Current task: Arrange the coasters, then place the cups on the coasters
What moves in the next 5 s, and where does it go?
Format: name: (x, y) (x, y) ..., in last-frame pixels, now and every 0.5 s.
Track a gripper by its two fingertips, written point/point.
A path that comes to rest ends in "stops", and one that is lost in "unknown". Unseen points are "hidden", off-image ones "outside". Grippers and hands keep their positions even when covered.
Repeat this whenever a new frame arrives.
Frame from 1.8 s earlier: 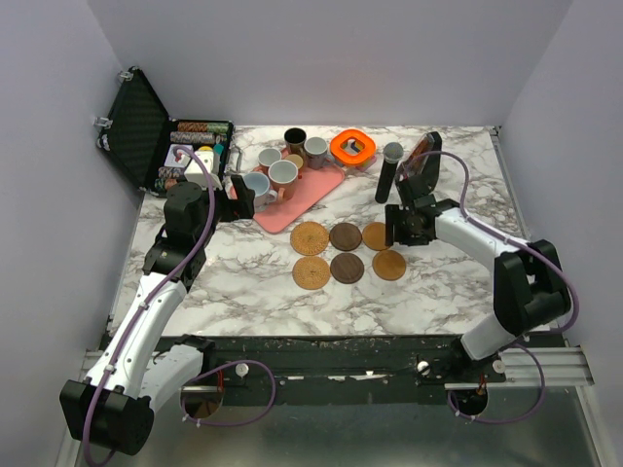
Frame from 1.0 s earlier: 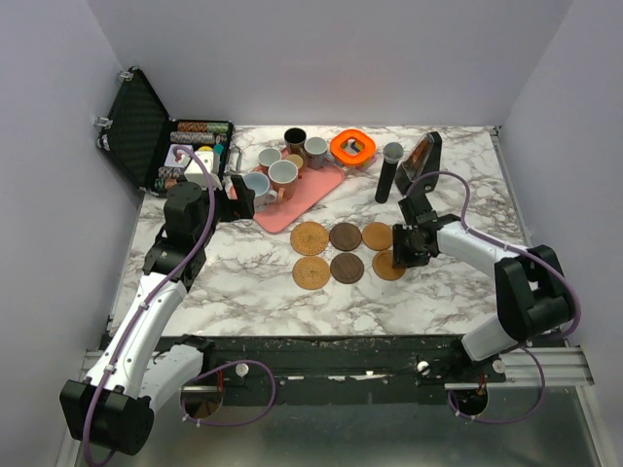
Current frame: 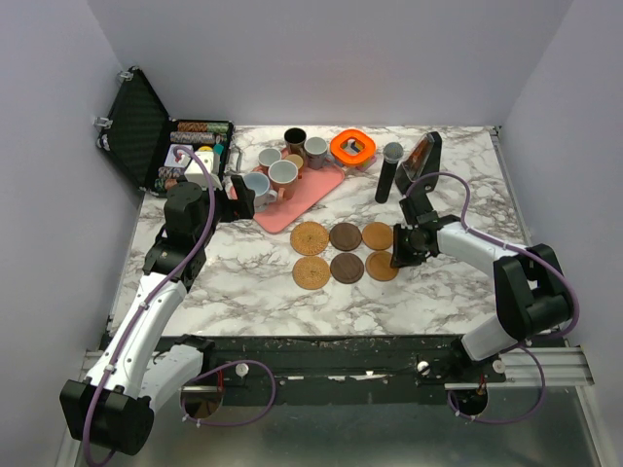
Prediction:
robot's left gripper: (219, 190)/(253, 191) (219, 190)/(253, 191) (219, 190)/(253, 191) (219, 190)/(253, 191) (241, 174)/(271, 176) (263, 158)/(284, 163) (269, 170)/(282, 174) (268, 172)/(279, 175) (273, 173)/(274, 173) (278, 171)/(278, 171) (283, 166)/(283, 166)
robot's right gripper: (391, 265)/(397, 265) (390, 265)/(396, 266) (384, 265)/(399, 266) (388, 252)/(412, 254) (396, 214)/(418, 216) (399, 229)/(418, 230) (399, 236)/(419, 238) (399, 239)/(418, 241) stops

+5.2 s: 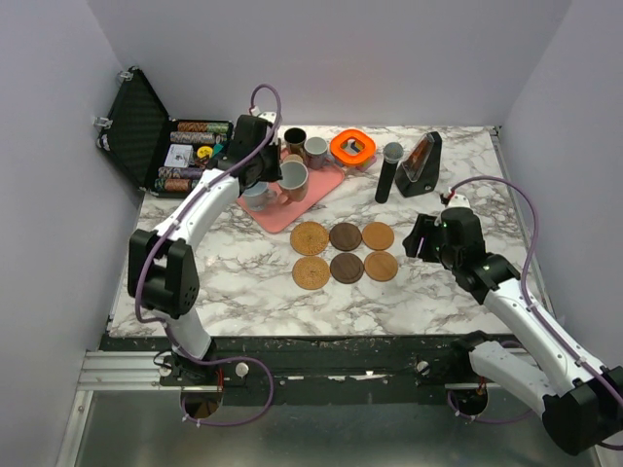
large pink mug: (293, 182) (299, 214) (306, 220) (308, 223) stops
robot's left gripper: (280, 173)/(280, 173) (289, 206)/(289, 206) (295, 211)/(295, 211) (299, 213)/(299, 213) (296, 214)/(296, 214) (298, 214)/(298, 214) (298, 213)/(299, 213) (296, 209)/(303, 211) (280, 200)/(308, 206) (224, 178)/(256, 173) (222, 190)/(246, 184)

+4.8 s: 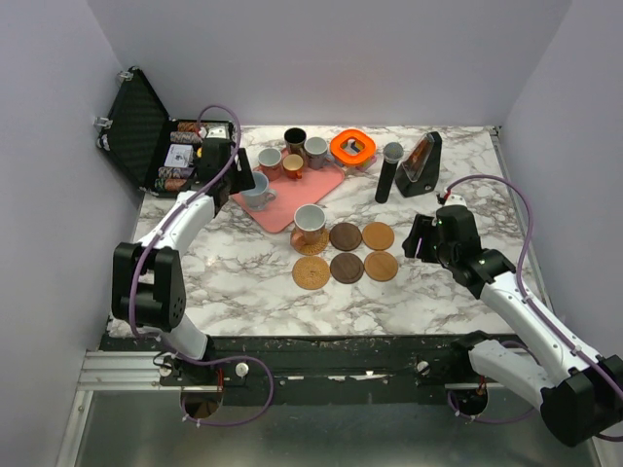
light blue mug: (257, 191) (257, 191) (258, 190) (255, 191) (260, 177) (310, 212) (330, 237) (335, 242) (342, 241) (349, 238) (350, 237)
robot's left gripper: (220, 184)/(247, 178) (232, 188)/(246, 184) (242, 187)/(243, 186) (239, 183)/(239, 183) (242, 165)/(242, 165) (304, 195)/(304, 195) (327, 222)/(327, 222) (331, 226)/(331, 226) (328, 211)/(341, 222) (326, 208)/(342, 217) (338, 225)/(346, 229)
robot's right gripper: (405, 244)/(425, 246) (404, 243)/(424, 245) (404, 243)/(424, 245) (404, 243)/(424, 246) (401, 220)/(425, 222) (373, 209)/(392, 207) (346, 226)/(363, 223) (342, 233)/(352, 231) (355, 235)/(355, 235) (365, 232)/(365, 232) (365, 232)/(365, 232)

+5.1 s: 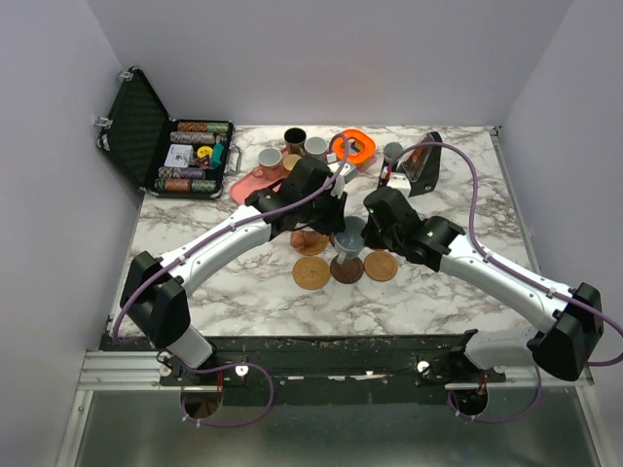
light blue mug: (350, 237) (346, 242) (332, 258) (323, 259) (316, 257) stops
robot's left gripper: (341, 226)/(345, 228) (337, 231)/(339, 231) (324, 245)/(324, 246) (313, 244)/(313, 244) (309, 244)/(310, 244) (308, 247)/(309, 247) (308, 248)/(308, 249) (306, 247)/(309, 249) (302, 243)/(312, 249) (292, 220)/(313, 232) (242, 165)/(268, 164)
robot's right gripper: (365, 233)/(365, 233) (356, 228)/(380, 230) (386, 215)/(414, 221) (381, 221)/(408, 225) stops

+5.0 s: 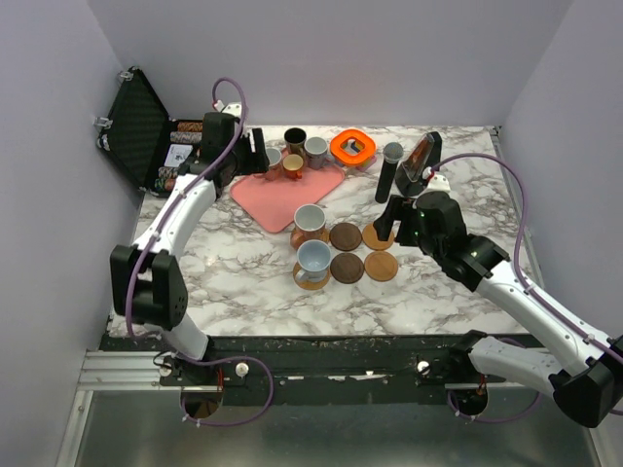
small pink mug: (270, 163) (270, 163) (270, 163) (266, 168) (257, 171) (270, 192) (275, 194) (277, 195) (288, 191) (327, 178) (376, 201)
robot's left gripper: (242, 162)/(267, 161) (246, 152)/(264, 150) (256, 159)/(265, 158) (257, 166)/(257, 166) (246, 162)/(246, 162) (261, 187)/(261, 187) (268, 187)/(268, 187) (272, 189)/(272, 189) (268, 185)/(279, 186) (238, 172)/(273, 175) (229, 170)/(265, 173)
robot's right gripper: (376, 222)/(404, 225) (376, 226)/(402, 227) (373, 234)/(400, 235) (371, 234)/(397, 235) (367, 213)/(392, 214) (306, 187)/(331, 184) (288, 189)/(311, 186) (286, 190)/(298, 188) (296, 190)/(296, 190) (347, 161)/(347, 161) (386, 198)/(386, 198)

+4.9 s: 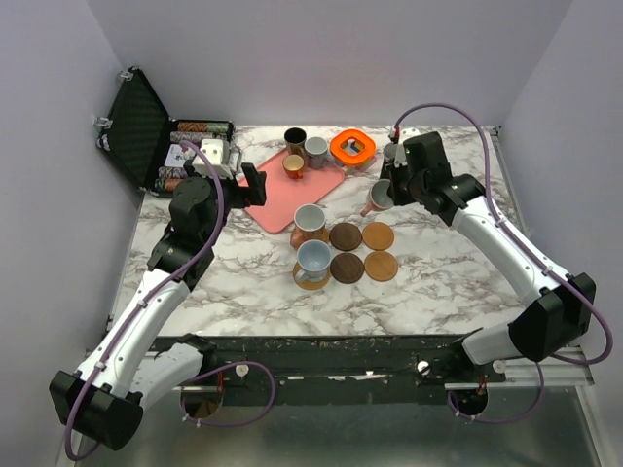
small pink mug: (380, 197) (359, 221) (349, 223) (348, 224) stops
robot's left gripper: (228, 169)/(264, 172) (233, 171)/(268, 174) (234, 171)/(269, 175) (234, 171)/(269, 175) (234, 171)/(269, 175) (234, 171)/(269, 175) (234, 171)/(269, 175) (234, 171)/(269, 175) (234, 171)/(269, 175) (232, 172)/(266, 174) (274, 153)/(299, 150)
robot's right gripper: (391, 192)/(391, 192) (366, 216)/(366, 216) (356, 217)/(356, 217) (356, 220)/(356, 220) (356, 222)/(356, 222) (357, 223)/(357, 223) (355, 224)/(355, 224) (353, 223)/(358, 221) (346, 222)/(362, 217) (349, 213)/(368, 207) (374, 202)/(394, 199)

